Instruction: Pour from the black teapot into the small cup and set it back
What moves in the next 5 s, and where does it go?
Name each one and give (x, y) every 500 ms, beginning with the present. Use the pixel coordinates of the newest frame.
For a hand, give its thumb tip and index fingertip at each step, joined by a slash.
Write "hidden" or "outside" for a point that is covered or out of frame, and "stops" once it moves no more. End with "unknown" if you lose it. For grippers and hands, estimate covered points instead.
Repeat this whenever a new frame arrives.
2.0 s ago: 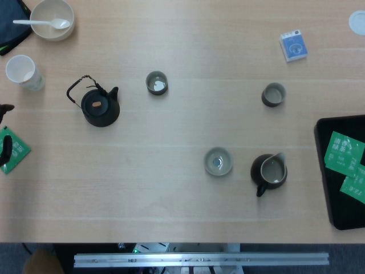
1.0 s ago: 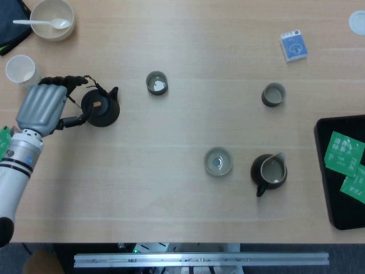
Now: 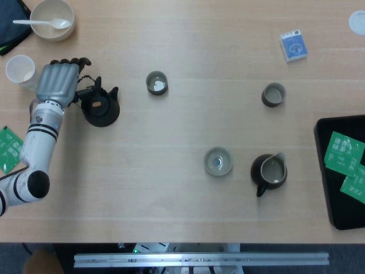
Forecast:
black teapot: (99, 106) (100, 107) (105, 119) (105, 122) (103, 128) (103, 129) (103, 130) (103, 130) stops
five-fingered robot hand: (99, 77)/(90, 64) (103, 84)/(94, 75) (119, 96)/(113, 86) (120, 99)/(111, 92) (118, 104)/(106, 100) (119, 109)/(106, 104) (116, 114)/(102, 109) (118, 119)/(102, 113) (124, 121)/(108, 116) (123, 122)/(106, 118) (111, 127)/(94, 118)

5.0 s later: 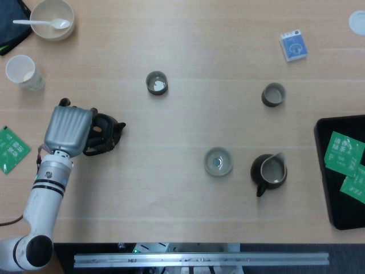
black teapot: (103, 133) (103, 133) (102, 133) (100, 134) (100, 134) (102, 135) (104, 139) (108, 146) (109, 152) (101, 146) (89, 125)
five-fingered robot hand: (111, 127)/(94, 118) (116, 135)/(91, 127) (116, 140)/(88, 128) (117, 145)/(90, 131) (120, 147)/(93, 133) (125, 149)/(99, 135) (128, 150)/(103, 138) (130, 147)/(107, 138) (131, 141)/(112, 137) (133, 132)/(112, 128) (126, 108)/(103, 107)

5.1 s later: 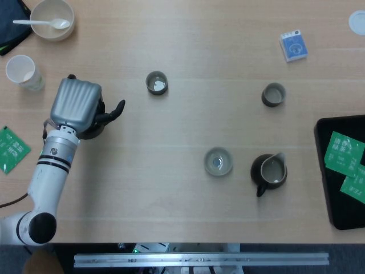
black teapot: (87, 119) (83, 109) (88, 106) (100, 100) (110, 90) (116, 86) (123, 82) (122, 74) (119, 70) (118, 68) (118, 67)
five-fingered robot hand: (124, 101)/(100, 102) (113, 91)/(94, 89) (111, 83)/(98, 84) (122, 79)/(113, 80) (134, 70)/(126, 72) (141, 66)/(133, 68) (149, 63)/(142, 66) (150, 63)/(144, 65) stops

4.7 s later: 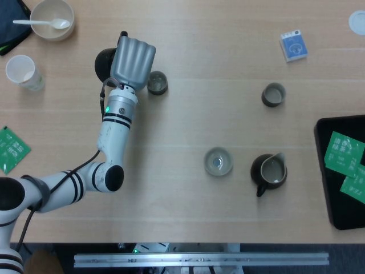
black teapot: (117, 67) (119, 67) (121, 72) (121, 77) (117, 92) (112, 120) (105, 125) (101, 124) stops
five-fingered robot hand: (149, 66)/(144, 64) (149, 66)/(145, 65) (149, 65)/(144, 63) (145, 65)/(138, 62) (130, 75)/(121, 71) (119, 104)/(108, 100) (110, 112)/(102, 107) (104, 113)/(99, 107) (88, 106)/(85, 94) (63, 105)/(61, 87) (27, 129)/(22, 110)

